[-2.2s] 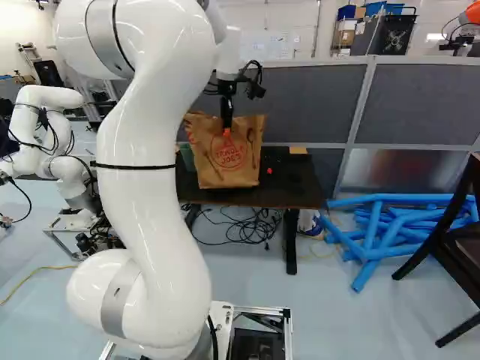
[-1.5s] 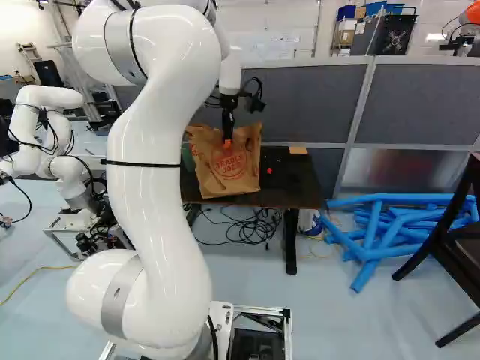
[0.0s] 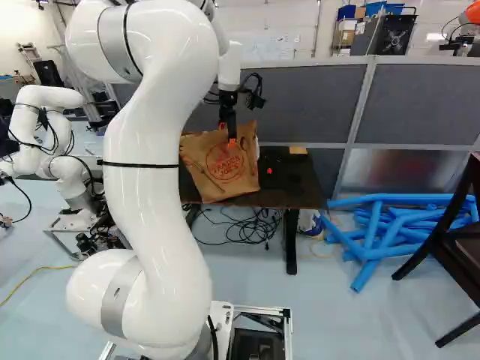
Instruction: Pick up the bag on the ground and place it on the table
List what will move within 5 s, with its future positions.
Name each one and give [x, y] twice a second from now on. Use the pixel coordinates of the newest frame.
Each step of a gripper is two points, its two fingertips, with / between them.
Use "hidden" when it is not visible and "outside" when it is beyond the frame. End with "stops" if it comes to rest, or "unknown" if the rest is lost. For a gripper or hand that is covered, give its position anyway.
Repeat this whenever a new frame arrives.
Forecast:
brown paper Trader Joe's bag: [223, 162] [222, 162] [222, 162] [221, 162] [221, 162] [223, 159] [225, 153] [228, 147] [230, 143] stops
black gripper with orange fingertips: [223, 133]/[232, 147] [223, 126]/[233, 139] [223, 119]/[234, 132] [223, 112]/[236, 124] [223, 107]/[237, 120] stops

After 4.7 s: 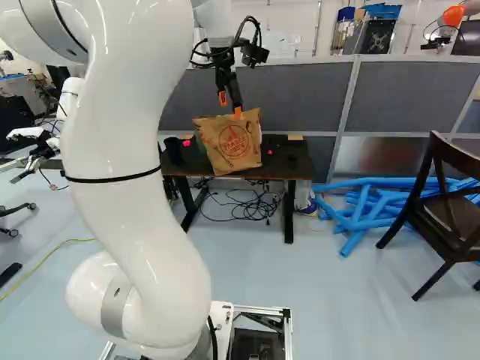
black gripper with orange fingertips: [223, 105]/[237, 119] [223, 107]/[238, 121] [223, 112]/[242, 125] [223, 119]/[245, 132] [223, 126]/[246, 139] [223, 135]/[248, 148] [222, 146]/[248, 156] [221, 155]/[247, 163] [218, 163]/[246, 168] [216, 169]/[244, 171] [215, 173]/[244, 173]

